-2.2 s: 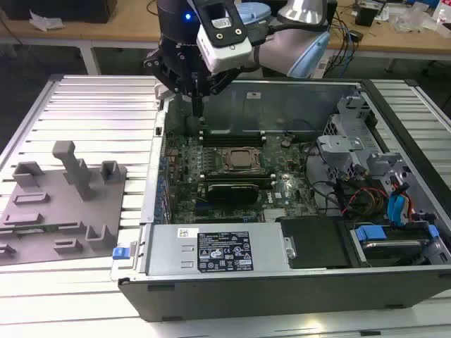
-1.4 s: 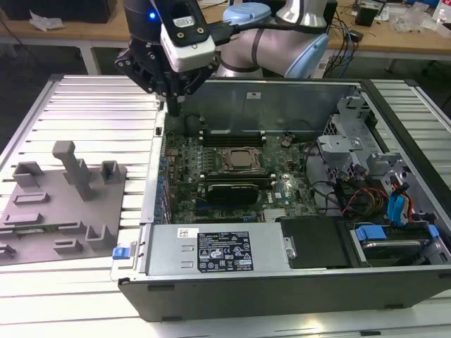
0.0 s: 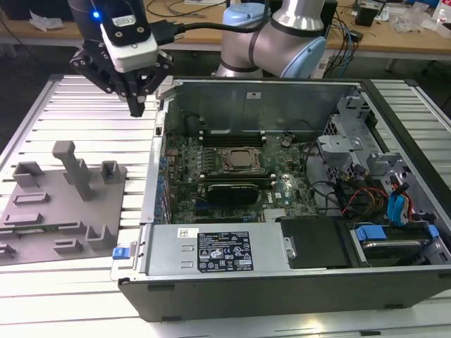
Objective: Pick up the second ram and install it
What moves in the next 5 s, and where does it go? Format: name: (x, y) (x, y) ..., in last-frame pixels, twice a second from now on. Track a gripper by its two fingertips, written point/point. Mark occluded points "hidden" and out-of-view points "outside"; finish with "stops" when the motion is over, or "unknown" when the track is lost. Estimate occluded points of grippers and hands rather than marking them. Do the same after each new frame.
gripper: (134, 112)/(133, 112) (116, 112)/(116, 112) (95, 112)/(94, 112) (83, 112)/(83, 112) (68, 113)/(68, 113) (57, 113)/(57, 113) (46, 114)/(46, 114) (34, 116)/(33, 116) (27, 119)/(27, 119) (19, 125)/(18, 125) (15, 132)/(14, 132)

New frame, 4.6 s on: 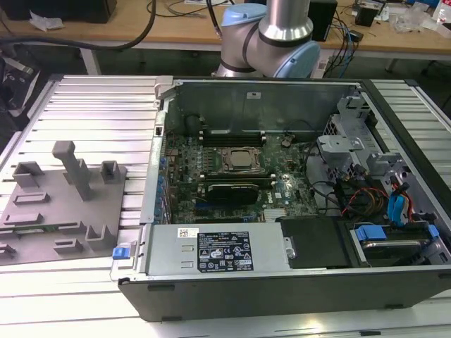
gripper: (17, 127)/(17, 127) (14, 133)/(14, 133) (11, 138)/(11, 138) (7, 144)/(7, 144) stops

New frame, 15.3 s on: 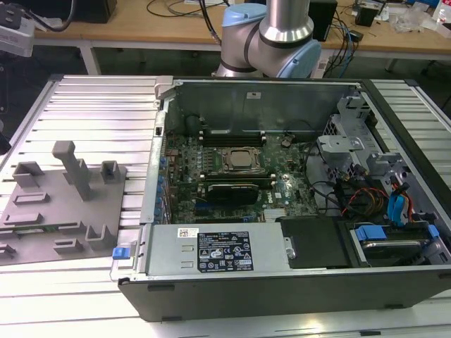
gripper: (0, 149)/outside (0, 147)/(0, 148) (2, 145)/outside (5, 142)/outside (8, 146)/outside (11, 152)/(3, 163) (14, 155)/(5, 166) (16, 158)/(7, 169) (17, 160)/(9, 171) (19, 162)/(11, 173) (20, 165)/(12, 175)

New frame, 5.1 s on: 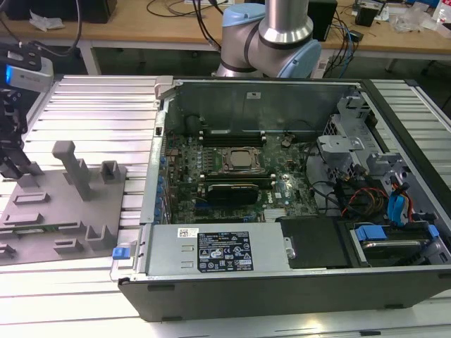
gripper: (20, 165)/(13, 176) (24, 171)/(17, 182) (28, 176)/(20, 186) (29, 178)/(22, 189) (31, 181)/(24, 191) (33, 183)/(26, 193) (35, 186)/(28, 196) (37, 189)/(30, 199) (38, 191)/(32, 202) (35, 198)/(29, 209) (32, 207)/(26, 218)

